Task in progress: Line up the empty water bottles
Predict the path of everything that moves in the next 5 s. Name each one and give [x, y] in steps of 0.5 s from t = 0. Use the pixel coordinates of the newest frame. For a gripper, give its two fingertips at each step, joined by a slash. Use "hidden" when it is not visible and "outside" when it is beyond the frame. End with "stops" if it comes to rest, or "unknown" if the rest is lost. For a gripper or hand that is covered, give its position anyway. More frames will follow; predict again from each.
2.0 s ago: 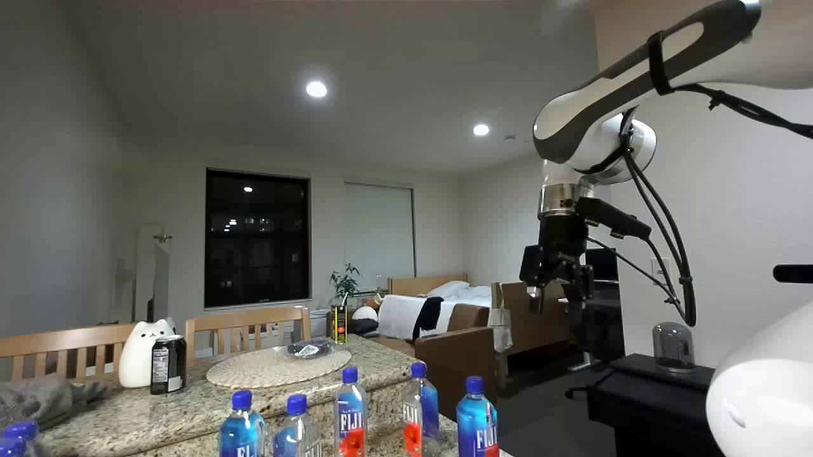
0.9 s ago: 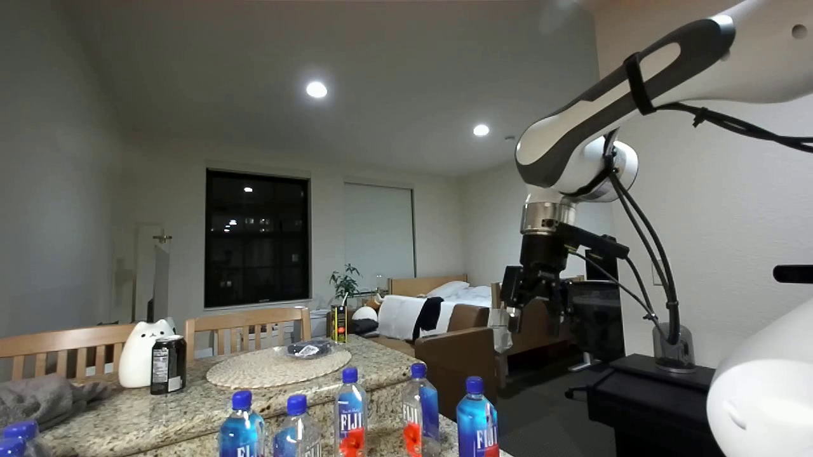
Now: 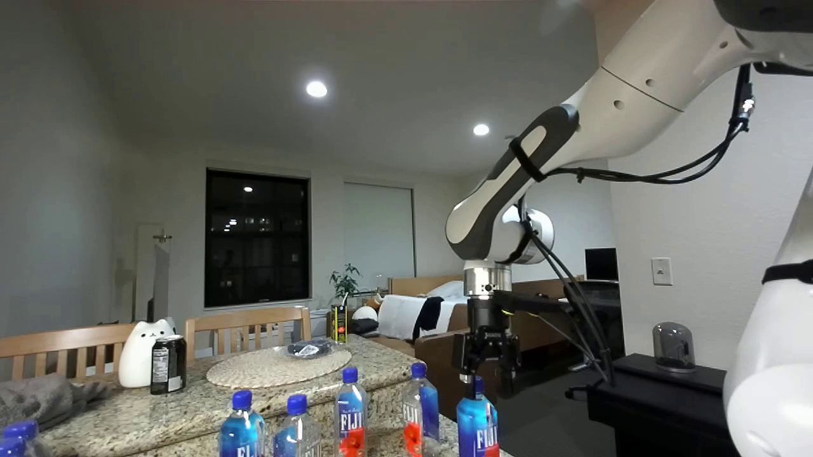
gripper: [506, 395]/[472, 400] [498, 391]/[462, 398] [497, 387]/[457, 397] [498, 397]/[460, 407] [490, 402]/[467, 409] [492, 399]/[463, 407] [495, 390]/[455, 401] [484, 394]/[463, 399] stops

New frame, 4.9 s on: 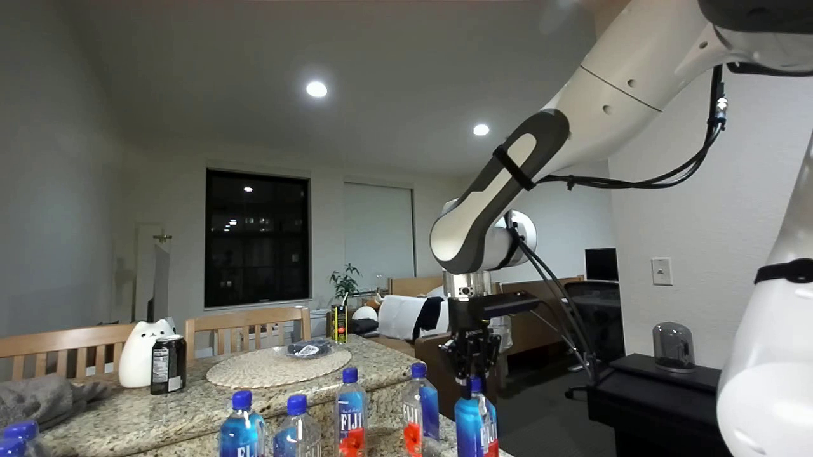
gripper: [481, 393]/[468, 398] [485, 392]/[464, 400] [486, 374]/[451, 384] [459, 346]/[422, 350] [405, 351]/[361, 349] [389, 367]/[343, 366] [380, 360]/[337, 358] [366, 369]/[324, 368] [368, 365]/[326, 365] [372, 373]/[330, 374] [369, 380]/[326, 382]

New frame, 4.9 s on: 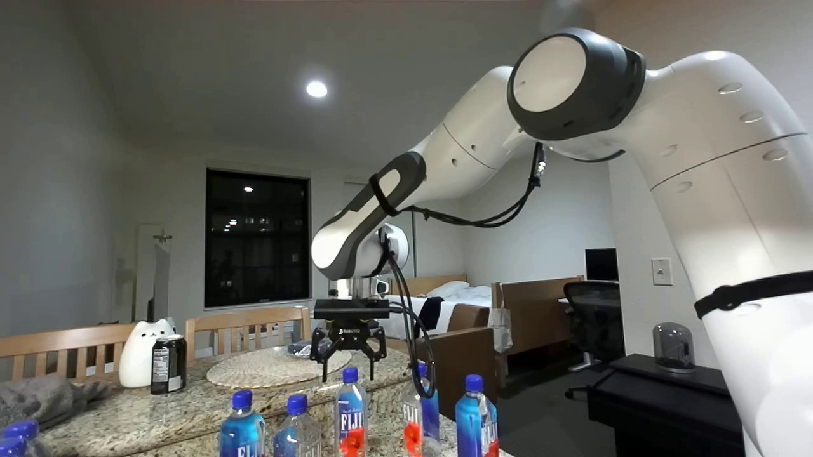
Fiji water bottle: [351, 418] [351, 418] [344, 418] [341, 417] [350, 412] [381, 414] [417, 418] [431, 427] [437, 428] [443, 429] [448, 429]
gripper: [370, 379]/[328, 381] [360, 383]/[329, 384] [353, 386]/[337, 387] [347, 389]/[330, 390] [357, 376]/[340, 378] [389, 378]/[372, 382] [424, 379]/[409, 383] [437, 398]/[423, 403] [443, 403]/[429, 408] [451, 401]/[437, 406] [455, 400]/[442, 405]

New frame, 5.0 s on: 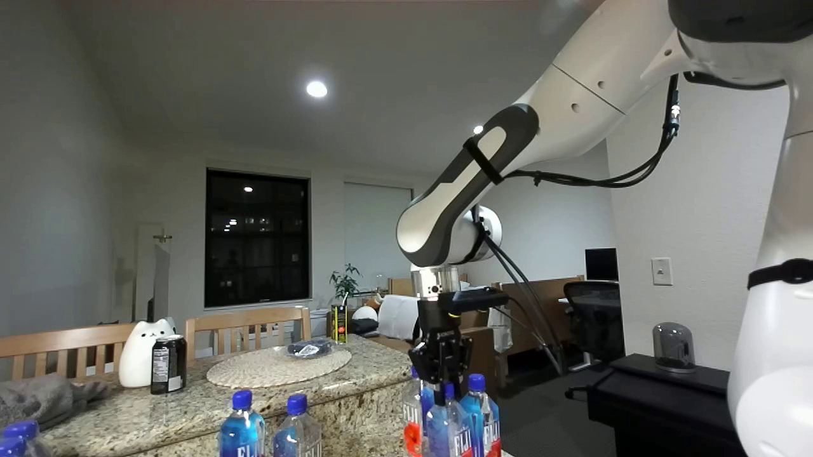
gripper: [455, 400]/[442, 405] [458, 400]/[444, 406] [459, 401]/[445, 406] [464, 400]/[445, 407] [466, 389]/[430, 402] [439, 349]/[402, 358] [443, 343]/[406, 349] [406, 340]/[367, 344] [343, 348]/[306, 353] [336, 353]/[300, 359] [328, 371]/[292, 381]

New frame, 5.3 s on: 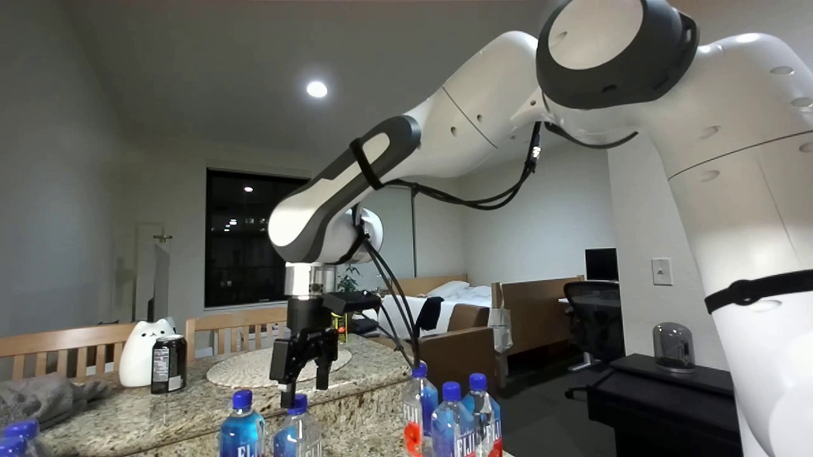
Fiji water bottle: [297, 434] [297, 434] [297, 434] [296, 434] [297, 433] [298, 432] [300, 425] [324, 424] [352, 424] [379, 424] [392, 429]
gripper: [322, 389]/[289, 405] [303, 412]/[275, 435] [301, 410]/[283, 427] [307, 400]/[279, 425] [302, 410]/[287, 424] [300, 409]/[289, 419] [303, 395]/[292, 403] [312, 386]/[296, 393] [351, 400]/[333, 406] [383, 393]/[367, 399] [399, 405]/[383, 412]

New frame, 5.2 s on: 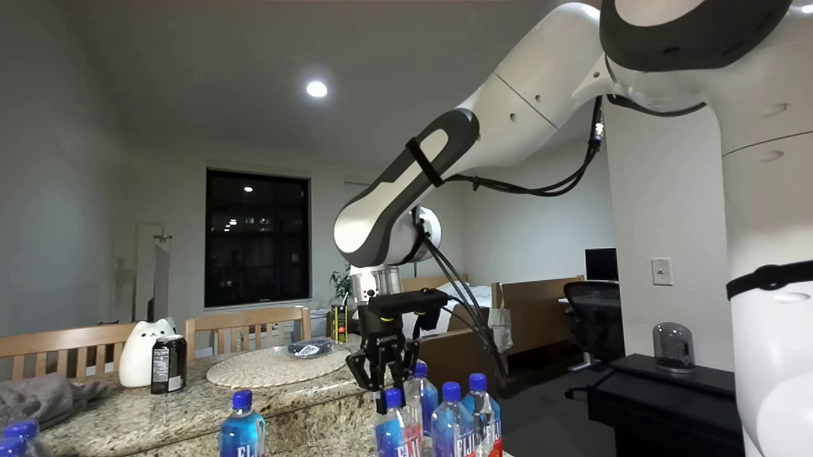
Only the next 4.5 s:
Fiji water bottle: [398, 430] [398, 430] [398, 427] [399, 426] [403, 430] [408, 432] [409, 432] [410, 432] [413, 432] [417, 434]
gripper: [400, 406]/[384, 413] [400, 404]/[383, 411] [399, 395]/[384, 401] [400, 398]/[385, 404] [406, 405]/[390, 412] [409, 410]/[394, 418] [411, 409]/[396, 417] [411, 409]/[396, 417] [415, 410]/[400, 417] [421, 412]/[406, 420]

